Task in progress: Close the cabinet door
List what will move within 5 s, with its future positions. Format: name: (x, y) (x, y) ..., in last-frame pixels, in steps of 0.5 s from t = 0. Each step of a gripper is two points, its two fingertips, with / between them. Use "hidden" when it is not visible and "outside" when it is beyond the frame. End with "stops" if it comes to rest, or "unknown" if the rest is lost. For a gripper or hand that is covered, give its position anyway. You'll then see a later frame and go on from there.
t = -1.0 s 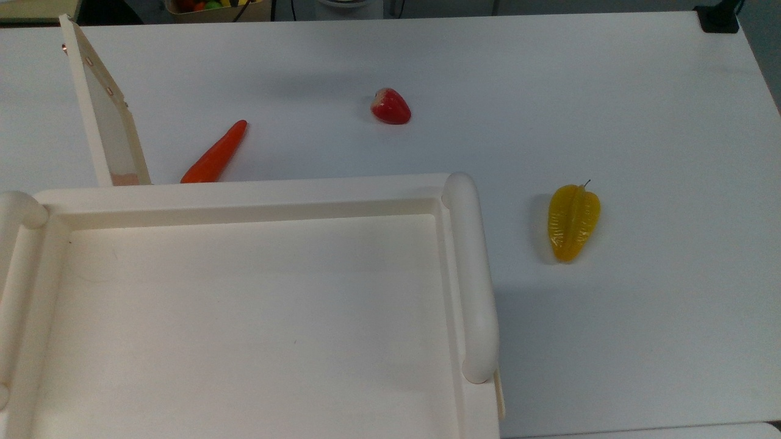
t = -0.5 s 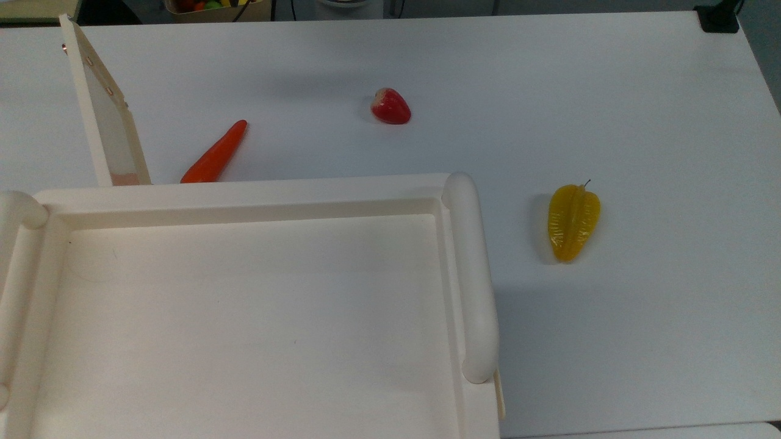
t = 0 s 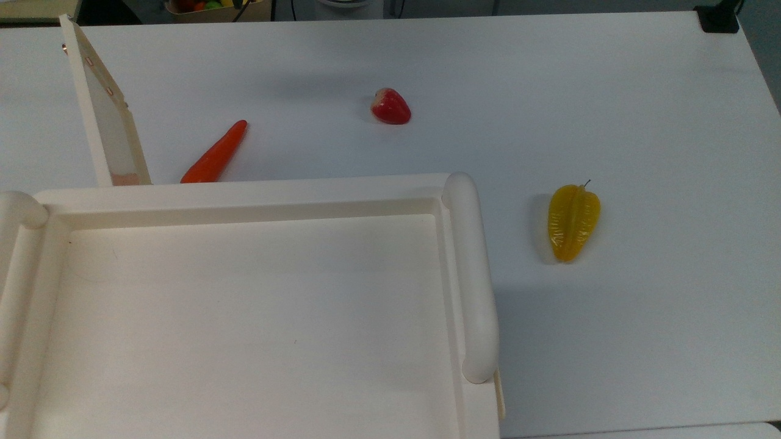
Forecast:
cream cabinet door: (120, 149) (120, 149) (120, 149) (120, 149) (120, 149) (120, 149) (120, 149) (120, 149) (123, 149) (174, 148) (220, 159)
gripper: (176, 3)/(241, 10) (180, 5)/(245, 11) (184, 7)/(242, 12) (204, 10)/(211, 10) (193, 4)/(194, 4) (153, 0)/(154, 0) outside (40, 49)/(40, 49) (58, 83)/(59, 83) (122, 106)/(122, 106) (206, 125)/(207, 124)

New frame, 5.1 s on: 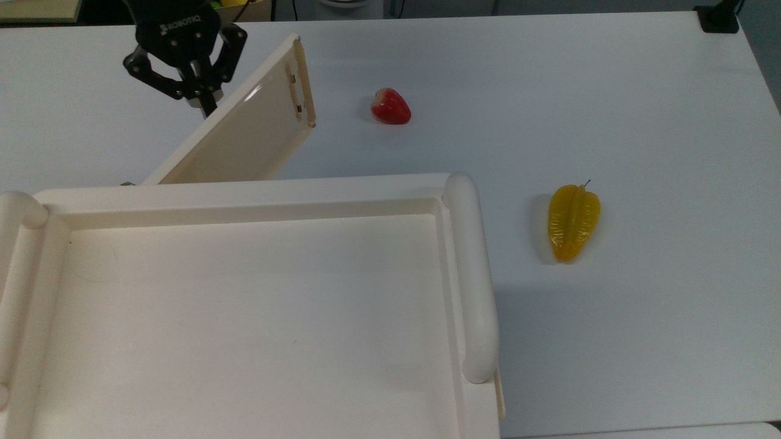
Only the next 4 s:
cream cabinet door: (225, 161) (236, 169) (260, 193) (273, 222) (275, 232) (276, 238) stops
gripper: (216, 126)/(216, 126) (270, 133)/(271, 132) (314, 171)/(314, 171) (334, 216)/(335, 216) (337, 233)/(338, 232) (339, 248)/(340, 248) (340, 249)/(340, 249) (337, 159)/(340, 159) (291, 46)/(329, 52)

